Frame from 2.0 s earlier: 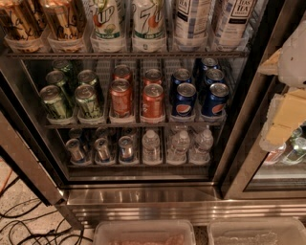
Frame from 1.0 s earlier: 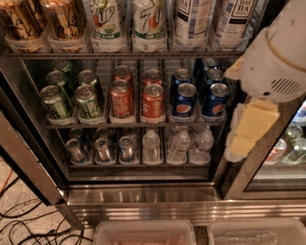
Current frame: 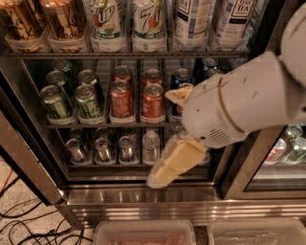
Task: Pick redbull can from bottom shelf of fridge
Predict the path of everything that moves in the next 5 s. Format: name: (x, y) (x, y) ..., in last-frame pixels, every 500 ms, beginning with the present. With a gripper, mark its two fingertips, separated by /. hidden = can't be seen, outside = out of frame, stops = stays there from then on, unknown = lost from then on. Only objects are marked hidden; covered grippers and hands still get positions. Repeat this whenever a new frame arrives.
robot gripper: (151, 185)/(165, 95) (117, 190)/(144, 103) (96, 188)/(131, 100) (96, 186)/(133, 110) (99, 186)/(143, 125) (105, 182)/(153, 130) (101, 181)/(149, 132) (95, 186)/(144, 135) (78, 199)/(129, 146) (61, 212)/(114, 158) (59, 219)/(113, 170)

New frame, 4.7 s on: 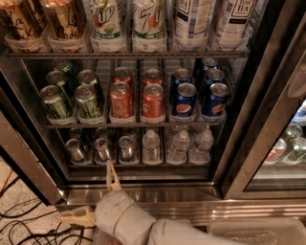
robot gripper: (55, 217)/(109, 161) (61, 220)/(115, 175) (70, 218)/(118, 180) (69, 213)/(116, 176) (70, 206)/(115, 170) (71, 197)/(115, 163) (71, 193)/(115, 160) (73, 188)/(112, 158) (76, 183)/(108, 160) (78, 180)/(104, 161) (79, 176)/(99, 161)

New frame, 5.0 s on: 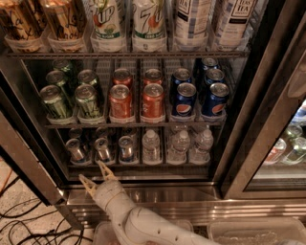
silver and blue Red Bull can: (79, 140) (79, 140) (79, 140) (79, 140) (79, 140) (79, 140) (79, 140) (79, 140) (77, 140) (75, 140) (69, 142)
silver and blue Red Bull can: (103, 150) (103, 150) (103, 150) (104, 150) (105, 150) (105, 150) (104, 150) (104, 150) (107, 149) (109, 149) (109, 148)
robot gripper: (79, 176)/(99, 161) (80, 175)/(102, 160) (80, 173)/(101, 158) (77, 171)/(98, 156) (74, 168)/(94, 152) (71, 165)/(91, 149) (67, 163)/(87, 147) (65, 161)/(84, 145) (65, 158)/(84, 142) (65, 156)/(84, 139) (66, 153)/(83, 139)

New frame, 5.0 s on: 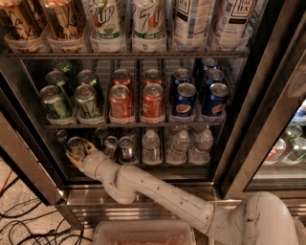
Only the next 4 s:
silver and blue Red Bull can: (77, 149) (79, 149) (78, 150) (72, 151) (69, 154) (66, 157) (68, 167) (73, 180) (78, 192)
silver and blue Red Bull can: (69, 142) (70, 142) (69, 143) hidden hidden (69, 149) stops
silver and blue Red Bull can: (109, 148) (108, 149) (106, 150) (104, 150) stops
robot gripper: (66, 153)/(83, 139) (68, 152)/(84, 139) (66, 153)/(84, 140) (60, 152)/(77, 140) (56, 156)/(73, 142) (54, 161)/(69, 145) (56, 173)/(72, 156) (60, 187)/(77, 169) (64, 201)/(82, 180)

